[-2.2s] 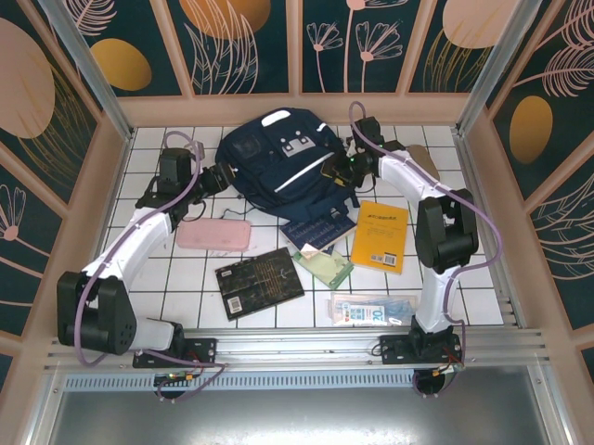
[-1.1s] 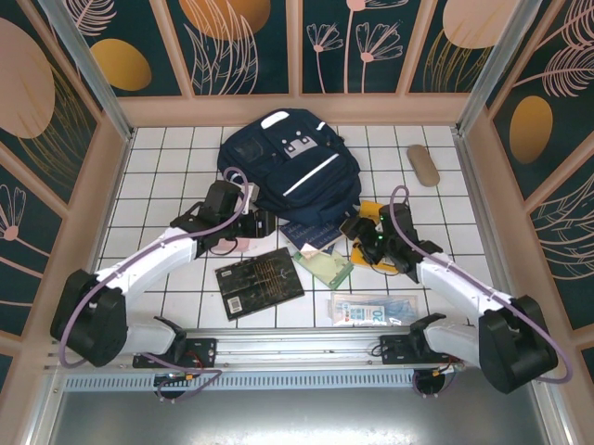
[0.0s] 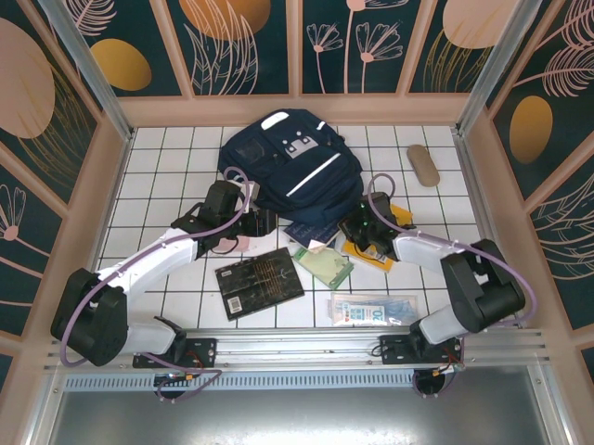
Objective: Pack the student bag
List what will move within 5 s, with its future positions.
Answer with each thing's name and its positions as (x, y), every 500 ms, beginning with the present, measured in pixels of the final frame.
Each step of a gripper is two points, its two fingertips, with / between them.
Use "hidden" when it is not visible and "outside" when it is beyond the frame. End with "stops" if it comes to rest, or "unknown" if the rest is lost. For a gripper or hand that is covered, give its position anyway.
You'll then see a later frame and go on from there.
large navy book with white corner: (318, 225) (328, 228) (308, 217) (302, 207) (298, 202) (297, 199) (298, 197) (340, 192) (401, 205) stops
robot's left gripper: (258, 219)/(274, 219) (260, 217)/(281, 215) (276, 207)/(293, 200) (287, 203)/(292, 196) (285, 194)/(286, 193) (283, 190)/(284, 189) (285, 189)/(285, 188) (283, 168)/(294, 163) (299, 168)/(318, 171) (315, 169)/(330, 171) (306, 173)/(321, 173)
robot's right gripper: (342, 226)/(342, 226) (348, 221)/(348, 221) (332, 211)/(332, 211) (327, 200)/(327, 200) (312, 201)/(320, 211) (302, 197)/(307, 209) (309, 197)/(310, 200) (346, 194)/(347, 195) (404, 206)/(406, 208) stops

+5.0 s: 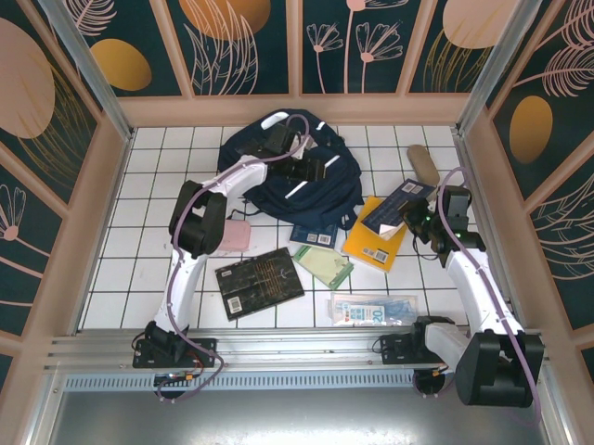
navy backpack: (291, 166) (291, 166) (290, 165) (288, 162) (286, 162) (285, 161) (281, 159) (280, 159) (279, 162) stops
large navy book with white corner: (399, 208) (394, 210) (382, 205) (365, 195) (338, 173) (314, 159) hidden hidden hidden hidden hidden
robot's left gripper: (306, 173)/(321, 173) (314, 176)/(321, 175) (318, 175)/(319, 174) (302, 131)/(303, 131) (293, 120)/(293, 120) (294, 117)/(294, 117) (279, 111)/(279, 110) (278, 113)/(279, 112) (278, 119)/(279, 118) (278, 120)/(279, 119) (279, 126)/(279, 126)
robot's right gripper: (403, 209)/(405, 211) (399, 210)/(401, 212) (397, 211)/(398, 213) (385, 195)/(386, 197) (350, 169)/(351, 171) (300, 147)/(301, 149) (285, 144)/(297, 158) (322, 167)/(337, 177) (332, 223)/(344, 232) (322, 221)/(332, 230) (320, 221)/(326, 226)

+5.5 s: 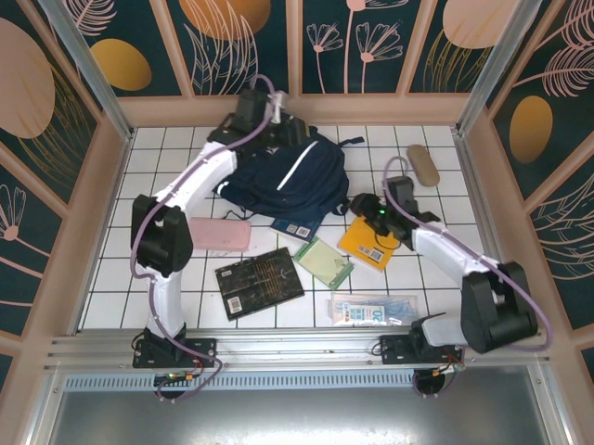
yellow book: (374, 233) (374, 232) (373, 231) (372, 227) (372, 225) (378, 226) (381, 226) (377, 225) (374, 225) (386, 220) (364, 196)
robot's left gripper: (292, 133)/(304, 131) (352, 213)/(366, 215) (349, 220)/(363, 221) (348, 220)/(361, 220) (350, 221)/(362, 222) (350, 224)/(362, 225) (327, 182)/(342, 183) (292, 149)/(308, 145) (301, 166)/(310, 162) (306, 160)/(307, 160) (283, 115)/(283, 115)
robot's right gripper: (353, 206)/(367, 217) (390, 239)/(400, 256) (385, 232)/(393, 249) (382, 229)/(388, 246) (380, 216)/(384, 232) (377, 227)/(380, 235) (389, 231)/(391, 235) (382, 230)/(384, 233) (379, 232)/(381, 235) (383, 227)/(385, 231) (372, 200)/(374, 202)

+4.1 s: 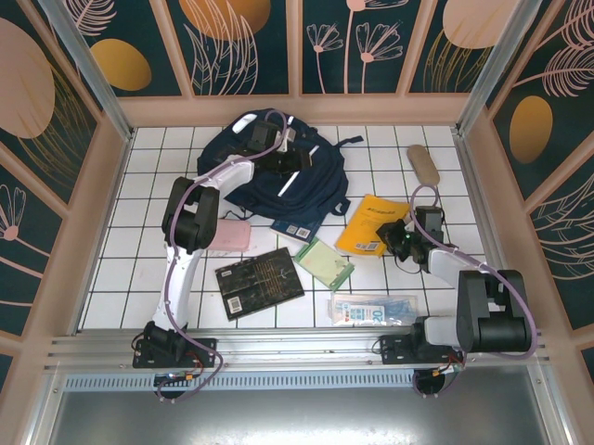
yellow book: (373, 225) (389, 219) (358, 190) (321, 162) hidden hidden hidden hidden hidden hidden hidden
robot's left gripper: (302, 166)/(309, 163) (304, 155)/(305, 155) (278, 110)/(279, 110) (278, 112)/(278, 112) (280, 110)/(280, 110) (278, 109)/(278, 109) (277, 110)/(278, 110) (287, 128)/(298, 120) (224, 200)/(243, 192) (208, 277)/(227, 261) (214, 288)/(233, 271)
robot's right gripper: (378, 232)/(380, 235) (389, 220)/(391, 224) (362, 193)/(364, 196) (326, 164)/(327, 167) (287, 162)/(288, 165) (260, 146)/(271, 160) (285, 155)/(300, 168) (331, 187)/(350, 200) (292, 226)/(313, 227) (274, 274)/(295, 272) (274, 271)/(295, 269)

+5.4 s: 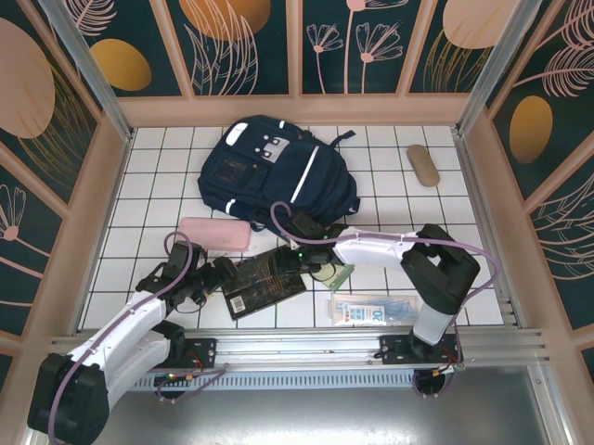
black book: (261, 282) (258, 282) (255, 282) (251, 281) (253, 282) (257, 268) (260, 266) (269, 259) (273, 253) (276, 247) (279, 241)
green notepad: (323, 263) (323, 263) (323, 263) (323, 263) (323, 263) (327, 264) (332, 264) (336, 264) stops
robot's left gripper: (214, 288)/(233, 271) (214, 288)/(233, 271) (215, 288)/(233, 272) (215, 288)/(233, 272) (215, 288)/(233, 272) (229, 254)/(251, 248) (267, 252)/(290, 267) (272, 264)/(288, 290) (276, 266)/(281, 276) (274, 261)/(277, 265) (270, 232)/(273, 236)
robot's right gripper: (275, 270)/(296, 267) (281, 274)/(302, 271) (273, 271)/(294, 269) (274, 269)/(284, 269) (280, 274)/(280, 274) (285, 262)/(286, 262) (288, 258)/(289, 258) (293, 255)/(293, 255) (293, 252)/(293, 253) (296, 231)/(304, 244) (343, 207)/(352, 216)

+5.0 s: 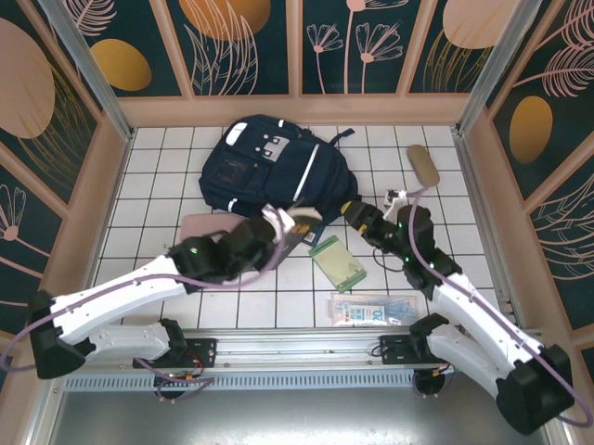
black book: (279, 241) (298, 212) (309, 209) (318, 207) (318, 206) (317, 204) (323, 206) (345, 209) (368, 213) (386, 216) (383, 218)
robot's left gripper: (269, 231)/(273, 235) (289, 201)/(292, 202) (301, 197)/(303, 199) (296, 193)/(298, 194) (294, 190)/(296, 192) (295, 188)/(297, 189) (296, 189)/(297, 190) (296, 192)/(298, 193) (292, 159)/(311, 163) (294, 172)/(308, 166) (312, 171)/(322, 165)
robot's right gripper: (344, 207)/(353, 217) (326, 220)/(339, 222) (320, 218)/(323, 215) (324, 219)/(319, 215) (331, 216)/(326, 213) (334, 212)/(331, 211) (337, 213)/(330, 210) (337, 207)/(337, 207) (386, 206)/(388, 209) (394, 214)/(396, 216) (391, 216)/(394, 219)

